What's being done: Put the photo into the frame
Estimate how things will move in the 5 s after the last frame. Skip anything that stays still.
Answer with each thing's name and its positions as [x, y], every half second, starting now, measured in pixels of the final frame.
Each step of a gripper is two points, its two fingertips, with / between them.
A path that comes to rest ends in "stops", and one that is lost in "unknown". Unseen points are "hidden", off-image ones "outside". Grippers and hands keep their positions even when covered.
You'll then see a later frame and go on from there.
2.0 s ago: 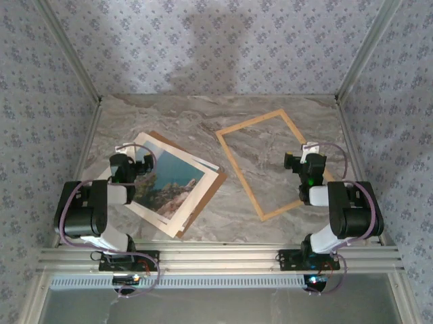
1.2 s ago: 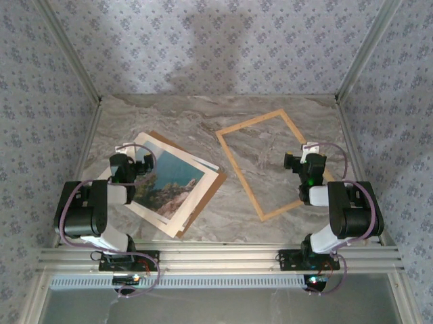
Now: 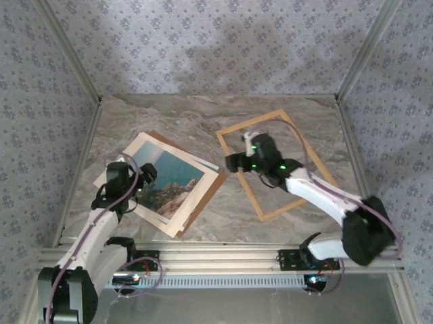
cream mat board: [156, 180] [156, 180] [156, 180] [162, 180] [175, 174] [175, 174] [176, 174] [179, 176] stops
clear plastic sheet: [160, 178] [160, 178] [160, 178] [163, 178] [173, 173] stops
robot's left gripper: [133, 180]/[151, 169] [134, 196]/[153, 183] [136, 196]/[155, 184] [148, 186]/[165, 176] [162, 168]/[179, 160] [133, 172]/[150, 160] [138, 178]/[154, 166] [144, 171]/[159, 161] [145, 168]/[160, 158] stops
robot's right gripper: [230, 158]/[250, 153] [195, 165]/[211, 158] [189, 174]/[203, 168] [196, 181]/[208, 176] [207, 180]/[219, 178] [204, 154]/[218, 153] [196, 150]/[210, 149] [201, 160]/[214, 159] [204, 160]/[215, 161] [206, 163]/[217, 163] [205, 163]/[216, 163]

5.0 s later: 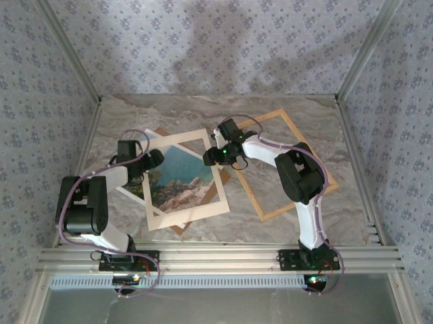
wooden picture frame: [274, 161] [274, 161] [274, 161] [274, 161] [274, 161] [274, 161] [273, 161] [269, 162] [260, 163] stops
cream mat board: [181, 177] [181, 177] [181, 177] [181, 177] [181, 177] [181, 177] [181, 177] [179, 177] [172, 177] stops
coastal photo: [164, 175] [164, 175] [164, 175] [164, 175] [164, 175] [164, 175] [164, 175] [162, 175] [154, 174] stops
brown backing board: [169, 178] [169, 178] [169, 178] [169, 178] [169, 178] [169, 178] [169, 178] [167, 178] [160, 178] stops
clear plastic sheet: [176, 174] [176, 174] [176, 174] [188, 165] [241, 133] [283, 125] [288, 127] [283, 132] [268, 144] [250, 148] [244, 158]
robot's left gripper: [146, 168]/[161, 158] [146, 168]/[161, 157] [146, 168]/[161, 157] [140, 164]/[155, 153] [155, 164]/[171, 156] [211, 168]/[230, 169] [231, 173]/[247, 178] [226, 175]/[237, 178] [216, 172]/[226, 174] [176, 162]/[193, 161] [138, 169]/[155, 162]
robot's right gripper: [205, 163]/[216, 163] [203, 160]/[211, 160] [201, 161]/[202, 161] [204, 156]/[204, 156] [260, 113]/[260, 114] [307, 95]/[307, 96] [311, 97]/[312, 97] [306, 101]/[306, 101] [295, 119]/[295, 119] [265, 119]/[265, 119] [253, 149]/[253, 149]

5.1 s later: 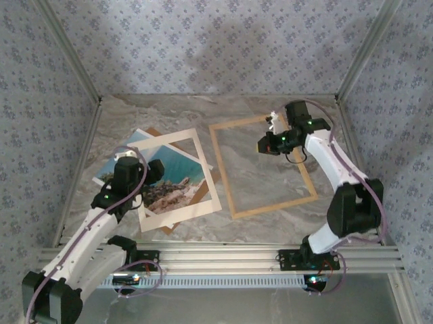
clear plastic sheet: [244, 161] [245, 163] [246, 162] [248, 162] [249, 163] stops
robot's left gripper: [140, 170]/[158, 163] [150, 175]/[169, 169] [155, 176]/[174, 171] [159, 175]/[177, 170] [160, 175]/[178, 170] [162, 176]/[180, 171] stops
robot's right gripper: [256, 150]/[257, 150] [265, 152]/[265, 152] [267, 153]/[267, 153] [267, 152]/[267, 152] [268, 153]/[268, 153] [268, 154]/[268, 154] stops

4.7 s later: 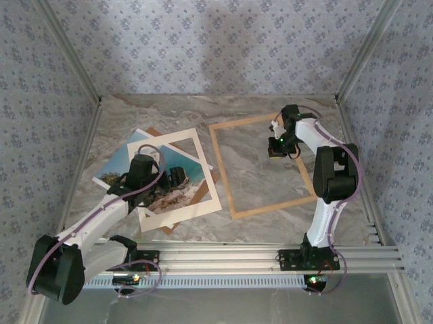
robot's right gripper: [271, 157]/[271, 157] [269, 156]/[270, 156] [269, 157]/[269, 157] [270, 157]/[270, 157] [272, 159]/[272, 159] [273, 159]/[273, 159] [275, 159]/[276, 159] [275, 161]/[276, 161] [278, 160]/[278, 160] [280, 158]/[281, 158] [282, 158]/[282, 158]

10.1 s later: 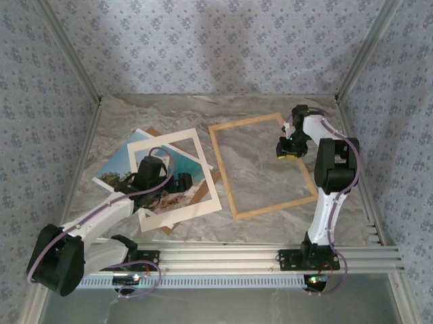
robot's right gripper: [279, 157]/[287, 158] [279, 155]/[288, 157] [281, 154]/[292, 156] [281, 154]/[292, 157] [288, 148]/[300, 151] [286, 147]/[302, 150] [290, 147]/[302, 150] [295, 146]/[302, 149] [295, 149]/[301, 152] [296, 150]/[301, 153] [299, 150]/[309, 156]

